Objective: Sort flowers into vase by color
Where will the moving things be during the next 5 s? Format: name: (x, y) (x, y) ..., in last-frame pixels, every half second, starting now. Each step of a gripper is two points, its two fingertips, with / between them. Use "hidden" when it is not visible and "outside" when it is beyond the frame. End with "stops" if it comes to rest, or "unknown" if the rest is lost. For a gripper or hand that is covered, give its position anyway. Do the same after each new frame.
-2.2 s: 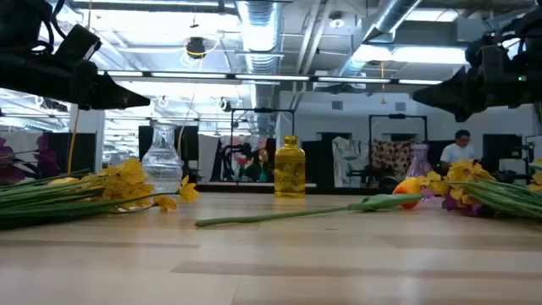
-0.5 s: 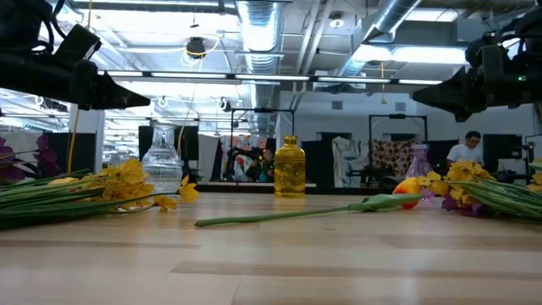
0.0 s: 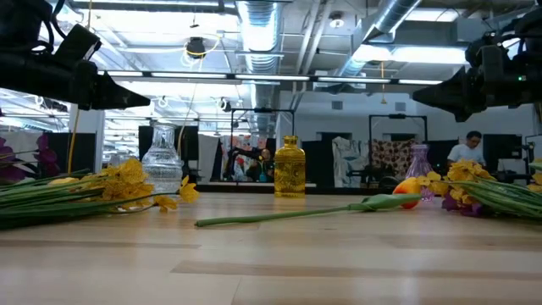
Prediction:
robot's right gripper: (414, 99)/(413, 101) (413, 92)/(413, 95) (413, 86)/(413, 103) (415, 71)/(414, 91) (422, 28)/(414, 54) outside/(393, 26) (373, 8)/(377, 46) (355, 77)/(385, 109) (356, 147)/(400, 168) (366, 188)/(417, 198) (340, 193)/(384, 205)

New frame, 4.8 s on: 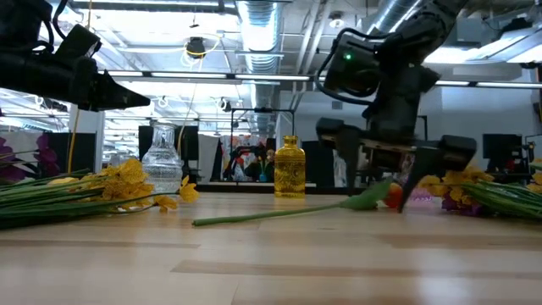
orange-yellow tulip with green stem: (337, 206) (339, 207) (340, 208) (364, 211) (373, 195) (358, 87) (384, 44) (407, 42) (412, 50) (416, 56) (414, 54)
robot's right gripper: (346, 195)/(392, 207) (342, 198)/(385, 209) (353, 202)/(380, 209) (365, 207)/(368, 209) (348, 171)/(350, 172) (354, 60)/(355, 62) (386, 19)/(387, 20) (407, 23)/(408, 24) (414, 40)/(416, 40) (414, 40)/(415, 40) (413, 36)/(414, 36)

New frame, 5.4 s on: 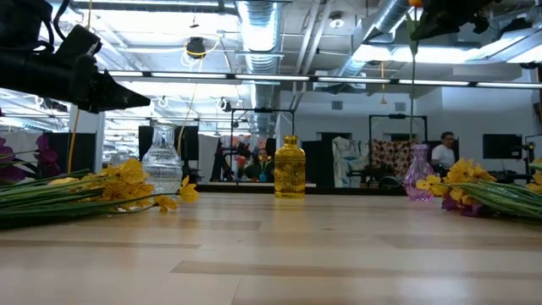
orange-yellow tulip with green stem: (413, 53) (415, 55) (419, 55) (417, 60) (416, 72) (413, 86) (410, 96) (409, 100) (408, 104) stops
robot's right gripper: (413, 36)/(414, 36) (411, 35)/(413, 36) (418, 40)/(419, 40) (414, 46)/(415, 46) (414, 50)/(415, 50) (407, 69)/(409, 69) (404, 77)/(405, 77) (404, 77)/(406, 77) (402, 78)/(407, 77) (400, 77)/(410, 77) (400, 69)/(408, 72)

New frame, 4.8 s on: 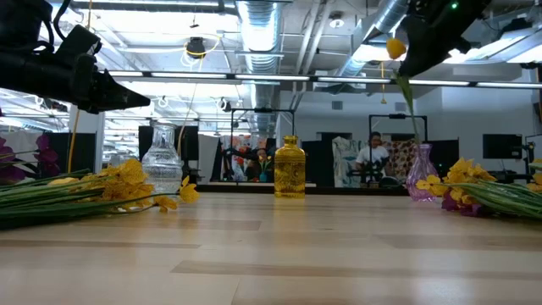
robot's left gripper: (149, 104)/(149, 104) (149, 104)/(149, 104) (149, 104)/(149, 104) (150, 89)/(151, 85) (153, 61)/(153, 40) (168, 60)/(167, 35) (143, 60)/(143, 15) (31, 97)/(56, 49) (28, 152)/(63, 116) (22, 189)/(64, 158) (37, 217)/(83, 189)
robot's right gripper: (400, 73)/(409, 75) (403, 60)/(409, 66) (420, 60)/(424, 70) (424, 62)/(427, 72) (423, 61)/(423, 72) (424, 67)/(424, 78) (424, 67)/(420, 79) stops

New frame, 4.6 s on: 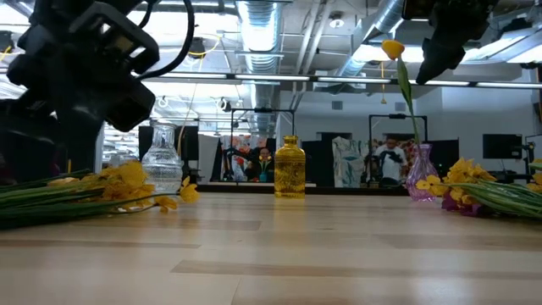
bunch of yellow flowers: (80, 197) (82, 202) (80, 202) (93, 199) (127, 133) (164, 52) (173, 23) (158, 17) (146, 21) (144, 31) (151, 42)
robot's left gripper: (35, 191)/(78, 162) (36, 221)/(82, 192) (47, 221)/(75, 206) (72, 214)/(73, 213) (125, 146)/(125, 145) (187, 34)/(187, 34) (178, 18)/(178, 18) (157, 9)/(157, 9) (147, 11)/(147, 11) (145, 23)/(145, 23) (154, 35)/(155, 35)

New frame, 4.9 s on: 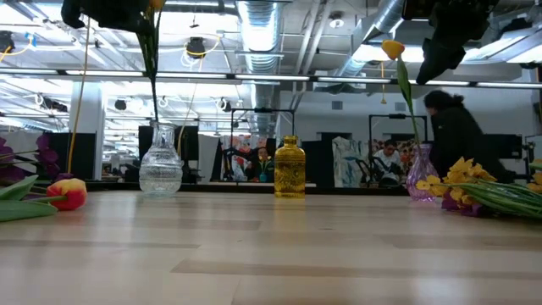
bunch of yellow flowers: (149, 39) (159, 55) (165, 67) (166, 76) (172, 77) (173, 80) (171, 88) stops
robot's left gripper: (152, 31)/(152, 31) (164, 53)/(164, 53) (167, 61)/(169, 60) (164, 61)/(173, 60) (172, 57)/(180, 56) (170, 61)/(176, 61) (162, 73)/(167, 74) (160, 80)/(163, 80) (156, 81)/(157, 79) (151, 81)/(152, 74) (151, 81)/(152, 74)
robot's right gripper: (424, 71)/(420, 82) (424, 71)/(420, 82) (424, 71)/(420, 82) (424, 71)/(420, 82) (424, 71)/(420, 82) (424, 71)/(421, 83) (424, 71)/(421, 83) (424, 71)/(421, 83) (425, 70)/(424, 83) (442, 59)/(443, 77) (508, 47)/(516, 68)

